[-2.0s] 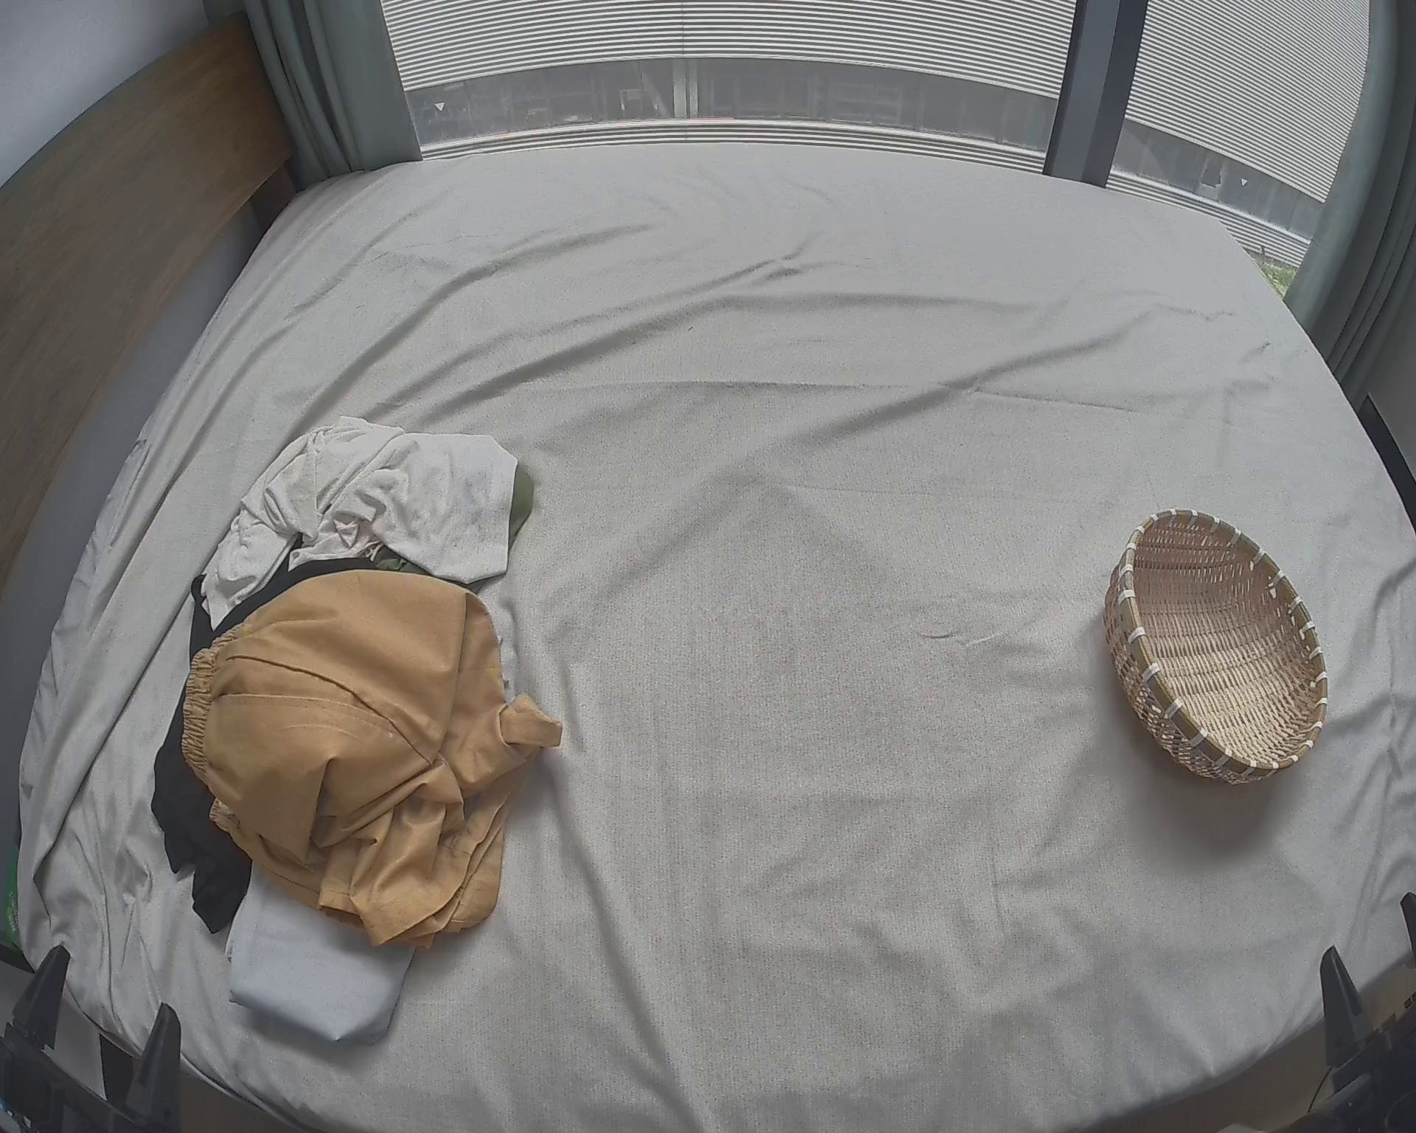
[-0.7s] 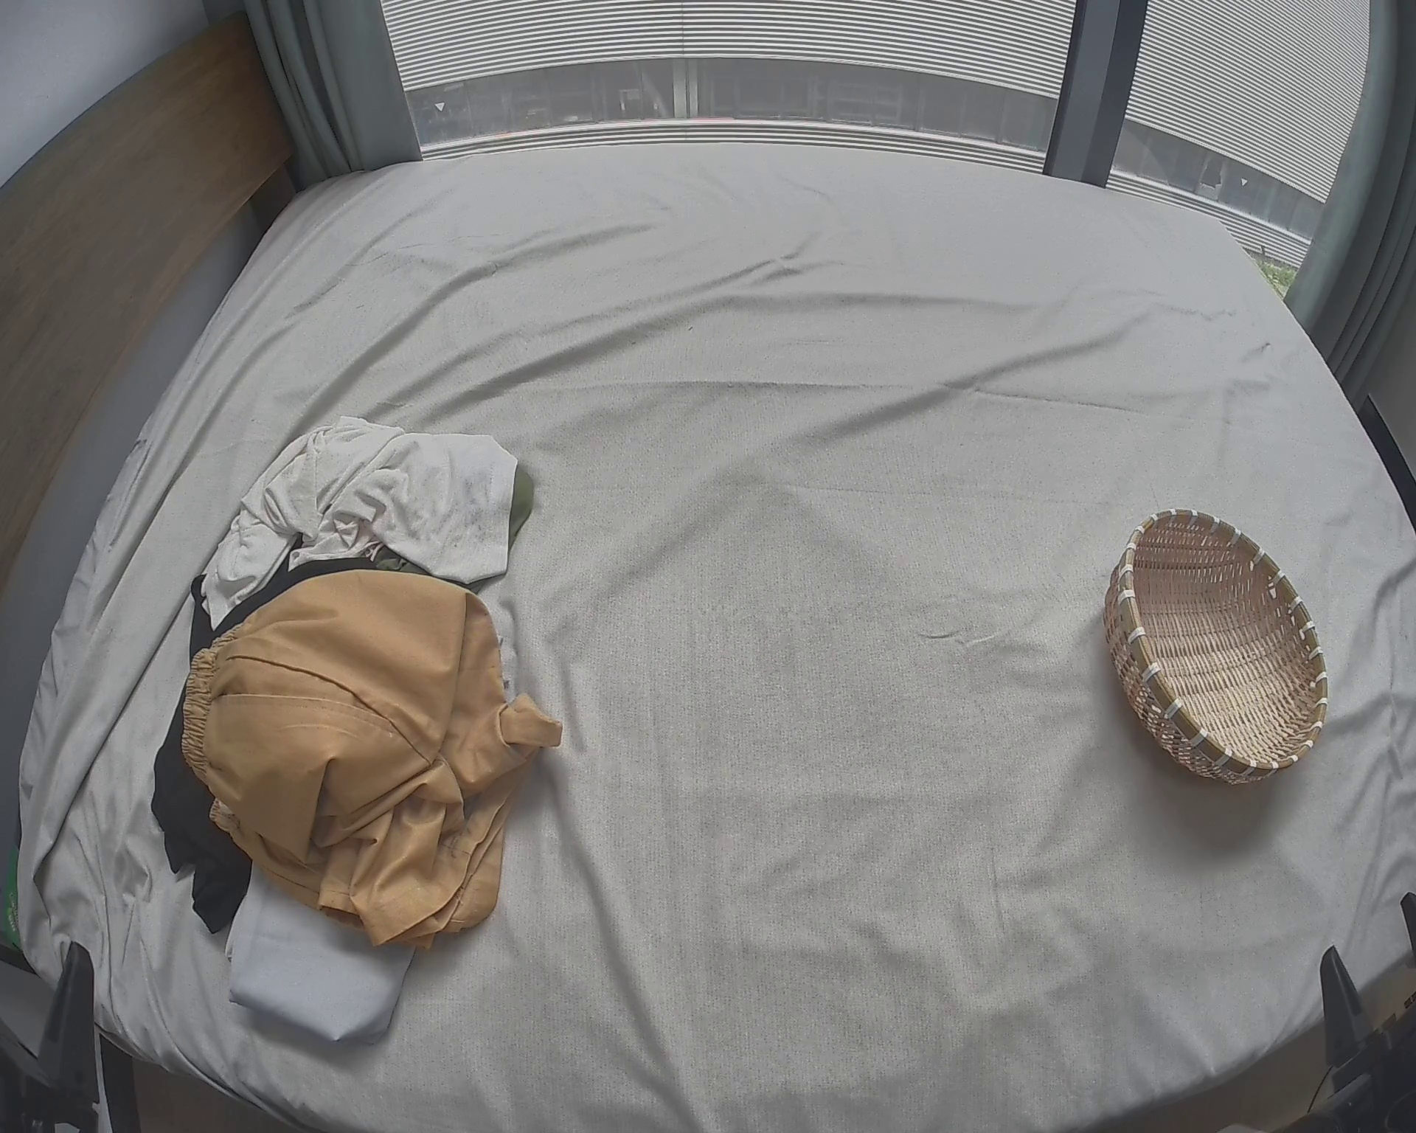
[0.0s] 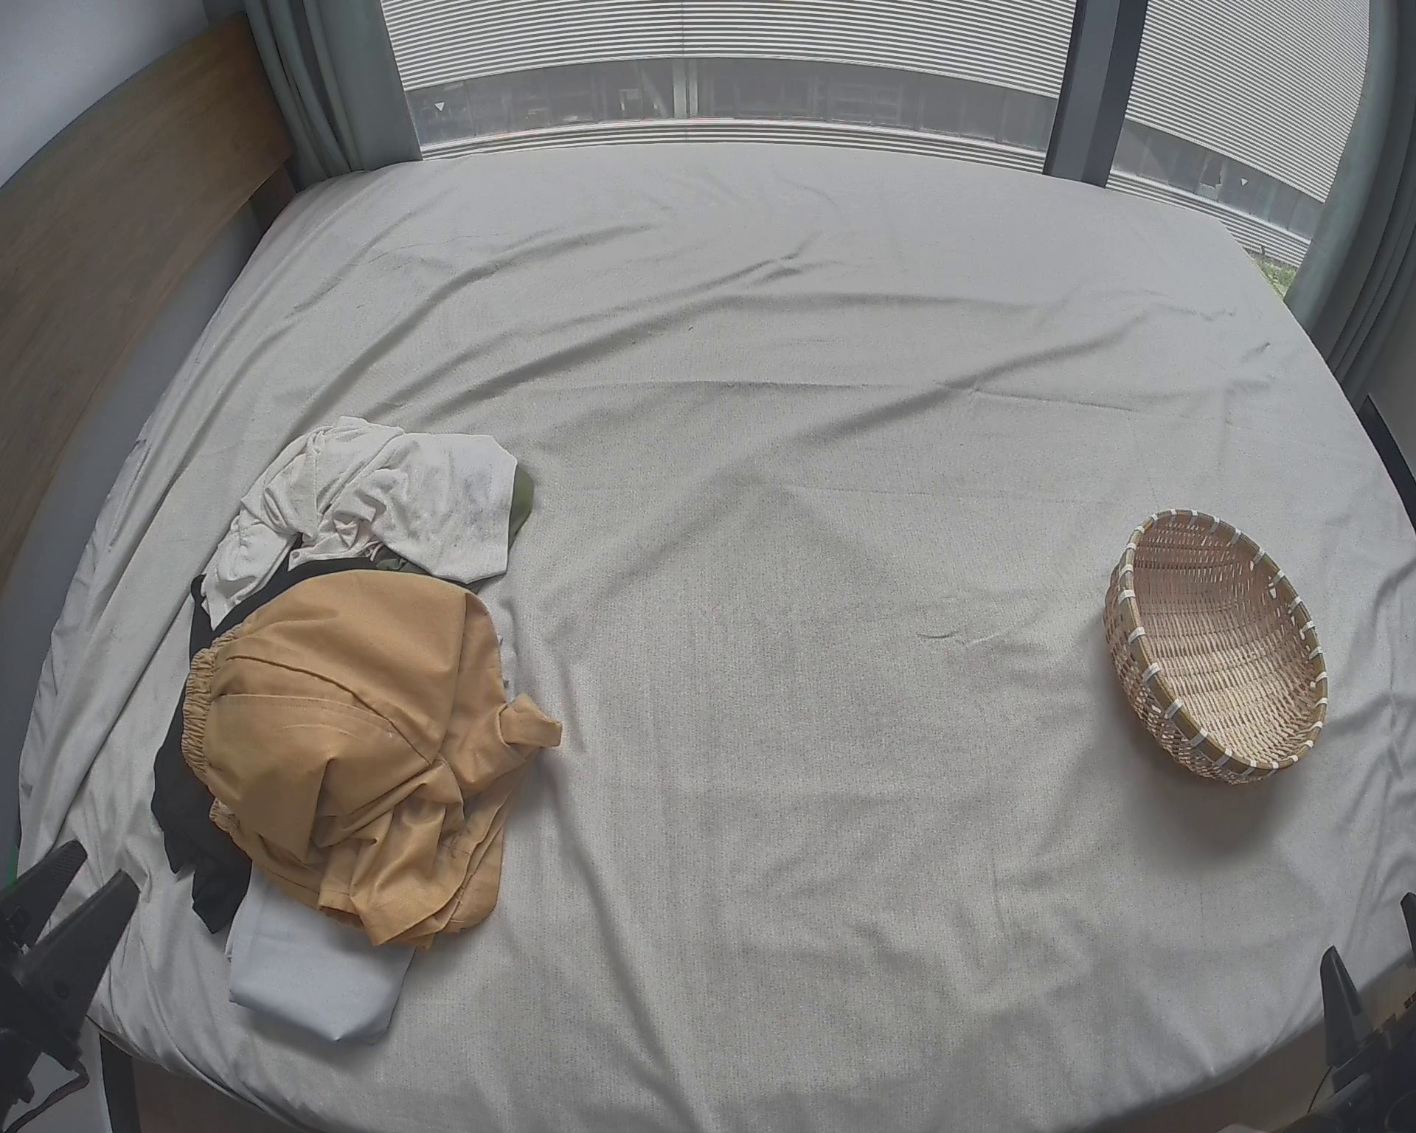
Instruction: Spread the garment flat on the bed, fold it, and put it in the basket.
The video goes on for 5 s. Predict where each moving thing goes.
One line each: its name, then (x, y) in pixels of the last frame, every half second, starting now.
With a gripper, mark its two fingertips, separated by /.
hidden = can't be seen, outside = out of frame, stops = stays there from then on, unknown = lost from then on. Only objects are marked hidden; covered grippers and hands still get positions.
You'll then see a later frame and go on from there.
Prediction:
tan drawstring shorts: (358, 748) (358, 748) (358, 748) (358, 748) (358, 748) (358, 748) (358, 748) (358, 748) (362, 749) (383, 754) (422, 763)
robot's left gripper: (86, 844)/(133, 877) (168, 850)/(225, 861) (246, 851)/(316, 837) (318, 872)/(398, 854) (348, 945)/(430, 927) (351, 939)/(431, 917) (367, 908)/(444, 885) (377, 885)/(453, 861) (439, 889)/(445, 888) (485, 887)/(491, 886) (553, 870)/(559, 870)

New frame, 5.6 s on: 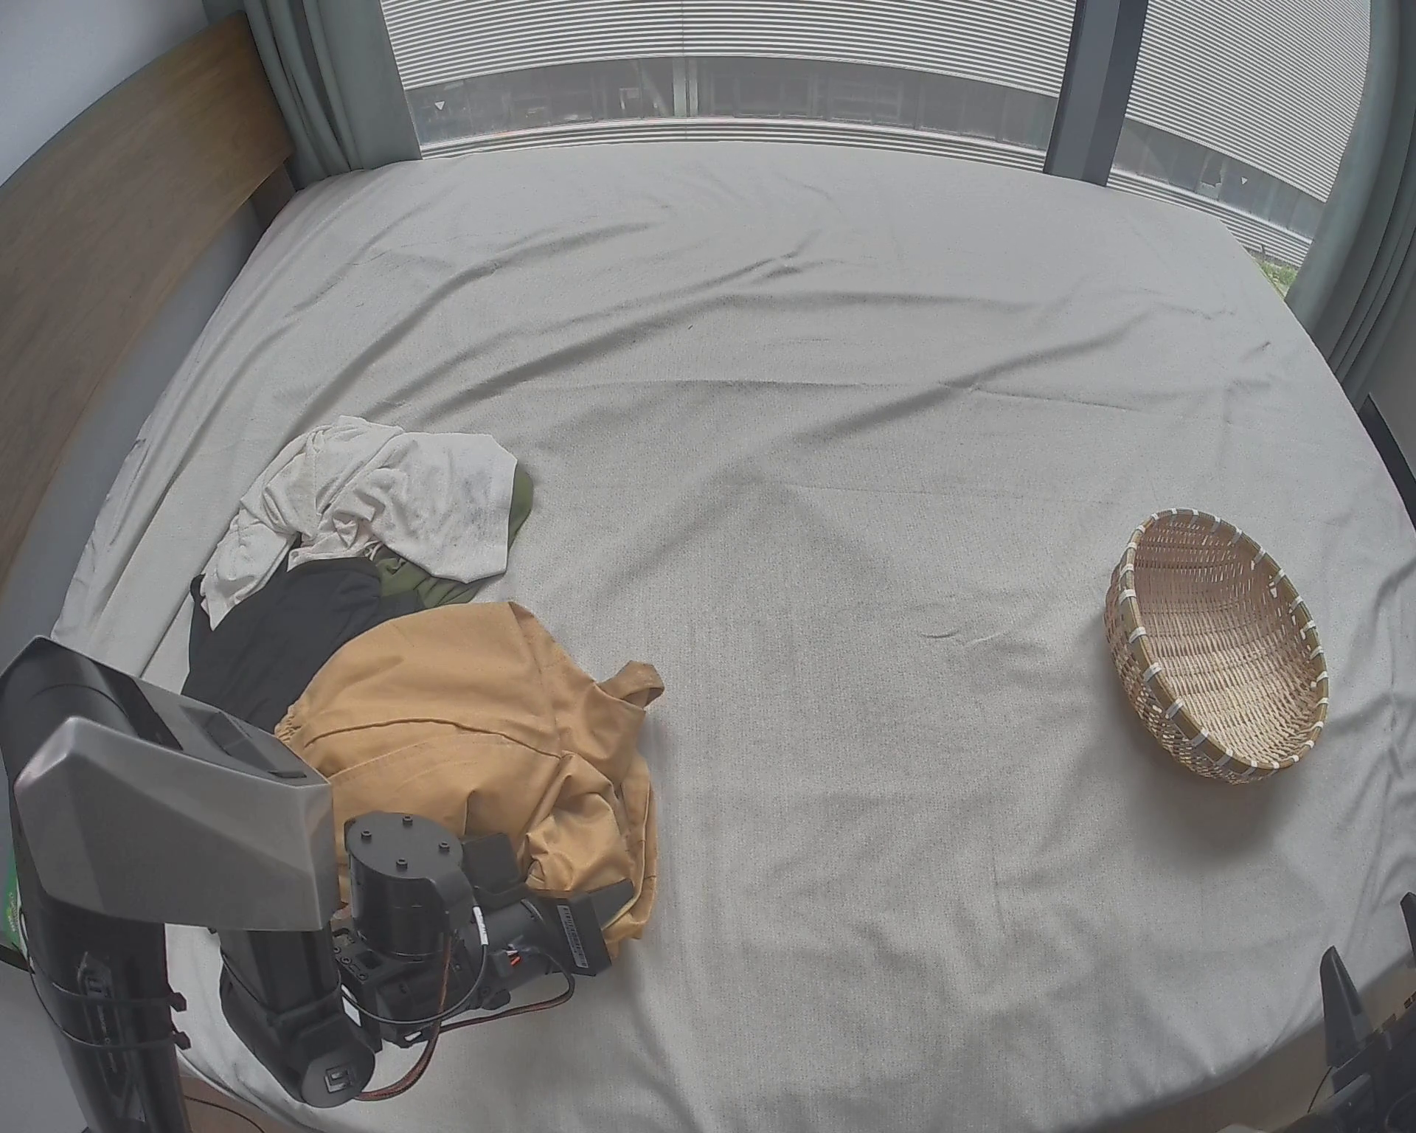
tan drawstring shorts: (469, 775) (534, 787) (598, 800) (662, 819) (701, 835) (712, 840) (716, 844) (720, 848) (719, 850) (726, 867) (726, 867)
robot's left gripper: (627, 886)/(634, 886) (706, 869)/(714, 870) (781, 885)/(789, 887) (841, 916)/(850, 918) (886, 931)/(894, 933) (895, 930)/(903, 932) (899, 935)/(908, 937) (850, 924)/(959, 952) (838, 919)/(958, 952) (789, 890)/(925, 927) (589, 878)/(711, 906)

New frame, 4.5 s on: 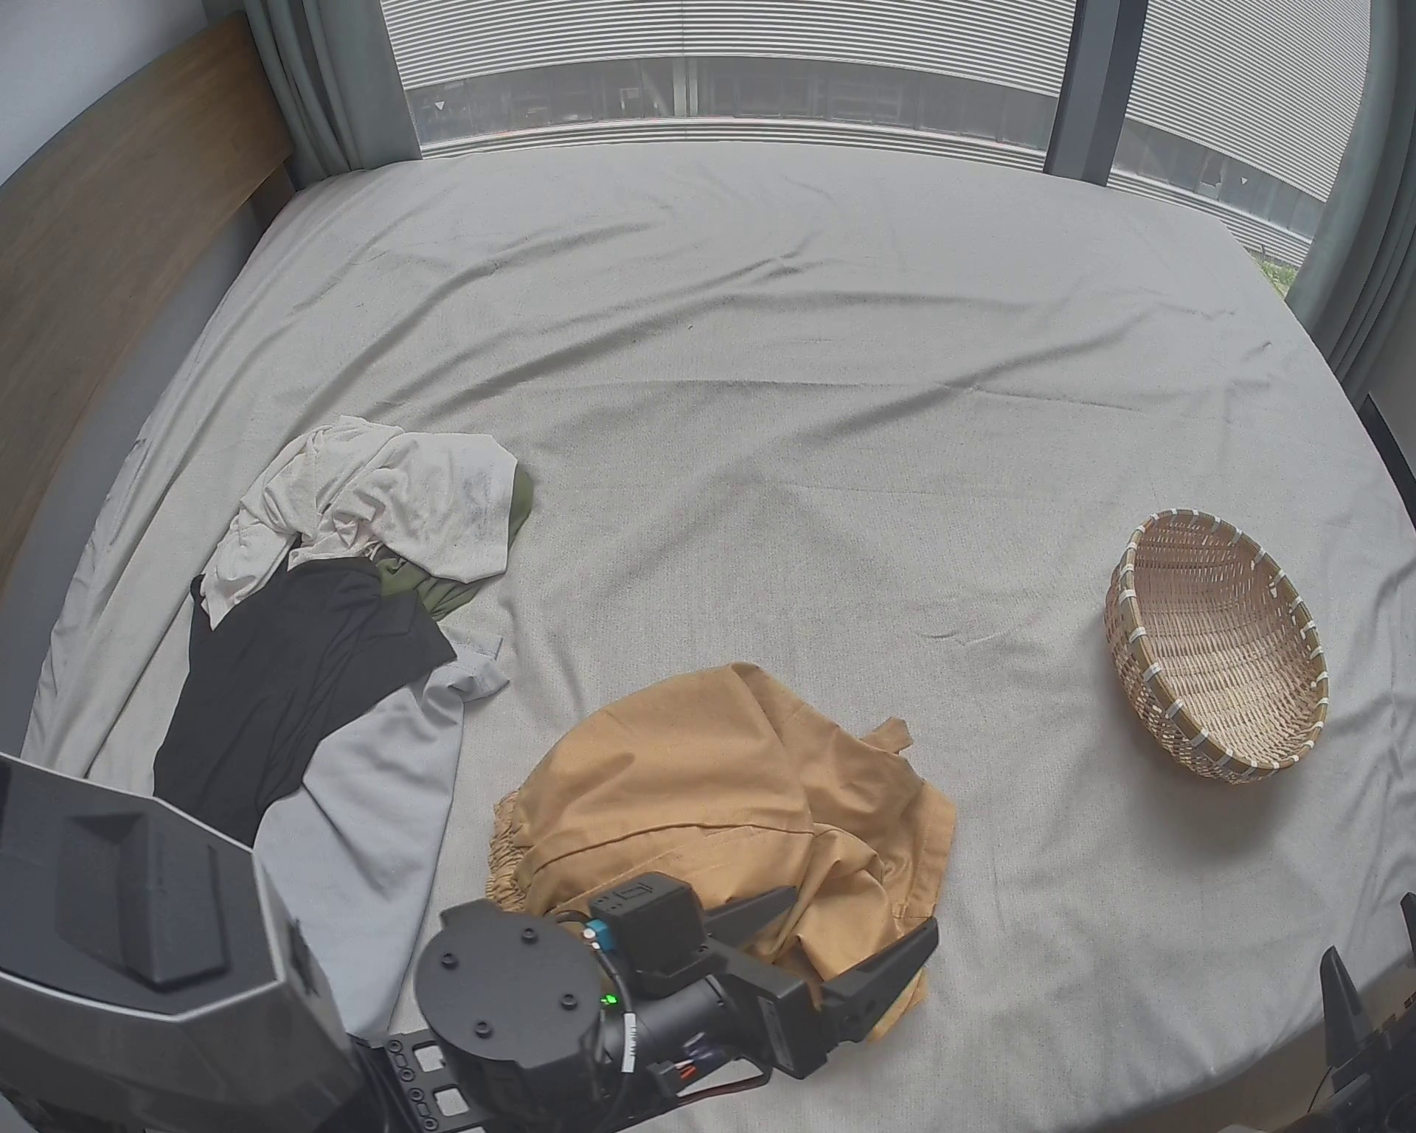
robot's left gripper: (789, 890)/(925, 927) (589, 878)/(711, 906) (487, 844)/(593, 848) (478, 871)/(580, 860) (489, 915)/(589, 899) (519, 899)/(614, 873) (540, 846)/(628, 811) (536, 873)/(626, 843) (562, 862)/(590, 853) (555, 778)/(560, 776) (542, 763)/(547, 762)

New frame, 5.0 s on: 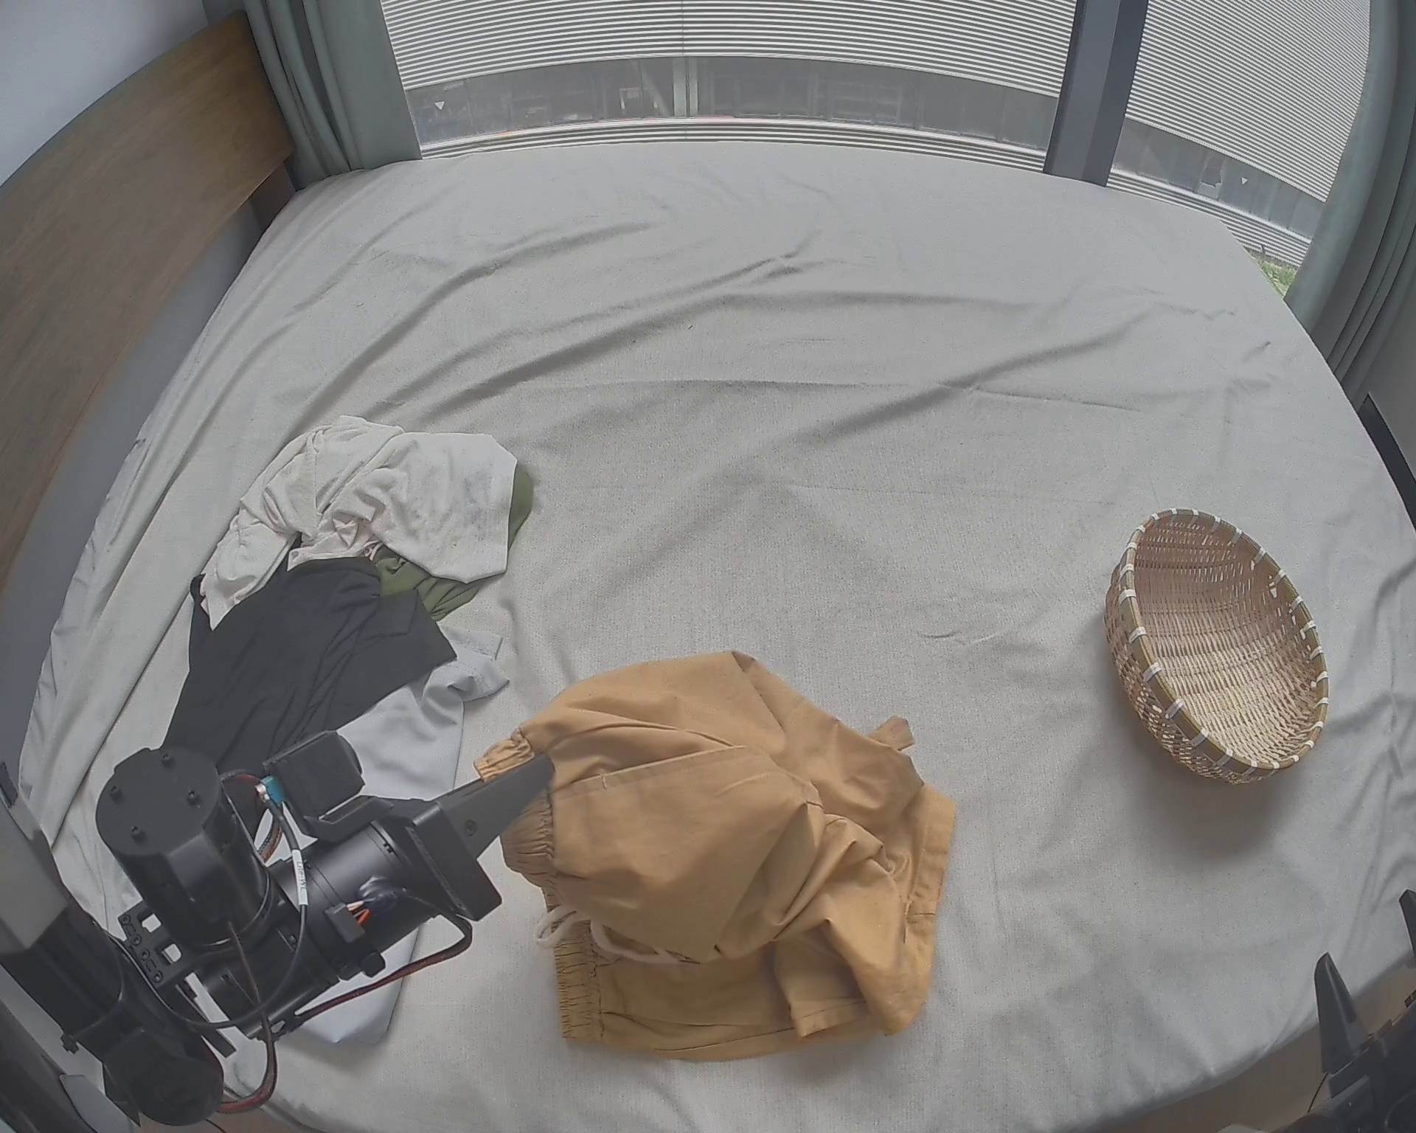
tan drawstring shorts: (723, 856) (719, 854) (717, 854) (702, 841) stops
robot's left gripper: (542, 763)/(547, 762) (520, 752)/(525, 752) (506, 735)/(511, 735) (463, 676)/(468, 675) (472, 684)/(477, 684) (480, 688)/(484, 688) (481, 694)/(486, 693) (459, 684)/(463, 683) (446, 675)/(450, 674) stops
robot's right gripper: (1331, 950)/(1408, 890) (1328, 952)/(1407, 890) (1299, 979)/(1378, 900) (1400, 874)/outside (1387, 562)/(1384, 577) (1150, 642)/(1179, 642) (1044, 771)/(1101, 767) (972, 838)/(1033, 852) (929, 883)/(995, 894) (893, 898)/(955, 917) (863, 889)/(920, 901)

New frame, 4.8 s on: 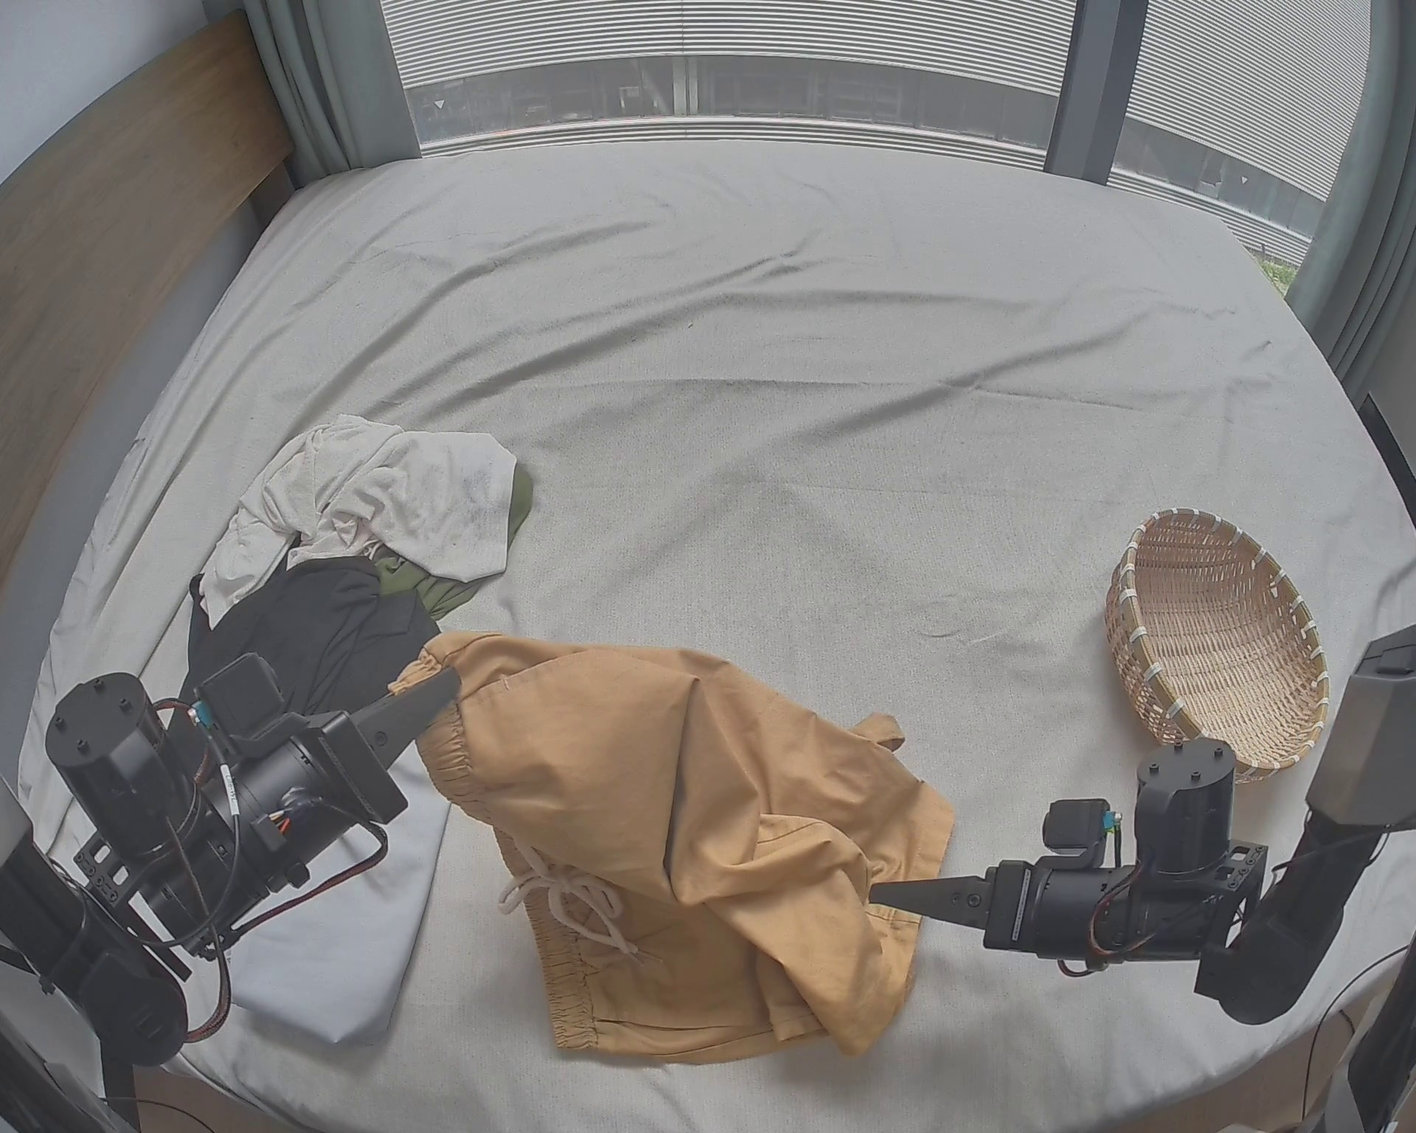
robot's right gripper: (872, 885)/(931, 900) (867, 912)/(925, 924) (865, 904)/(923, 916) (859, 897)/(917, 908) (863, 892)/(919, 903) (864, 900)/(920, 910) stops

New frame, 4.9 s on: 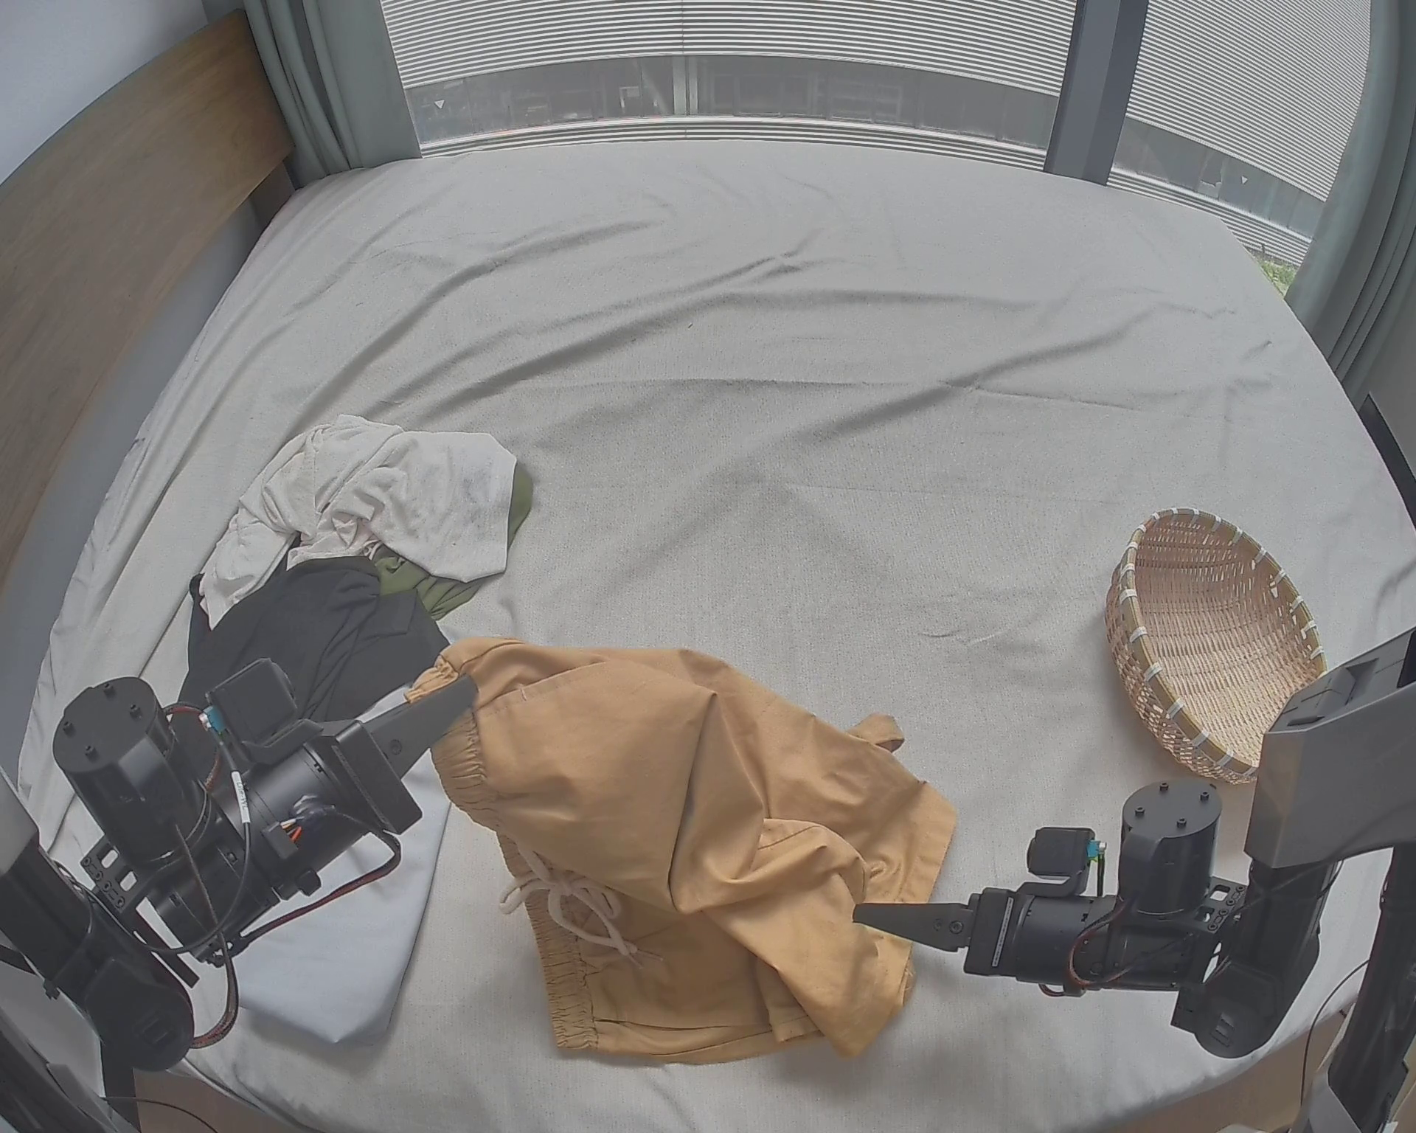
robot's right gripper: (860, 907)/(918, 917) (858, 916)/(917, 926) (895, 910)/(898, 911) (965, 847)/(969, 848) (925, 871)/(981, 880) (898, 893)/(958, 897) (878, 864)/(934, 882) (873, 816)/(923, 848) (887, 773)/(929, 811) (883, 775)/(927, 814) (914, 782)/(916, 784)

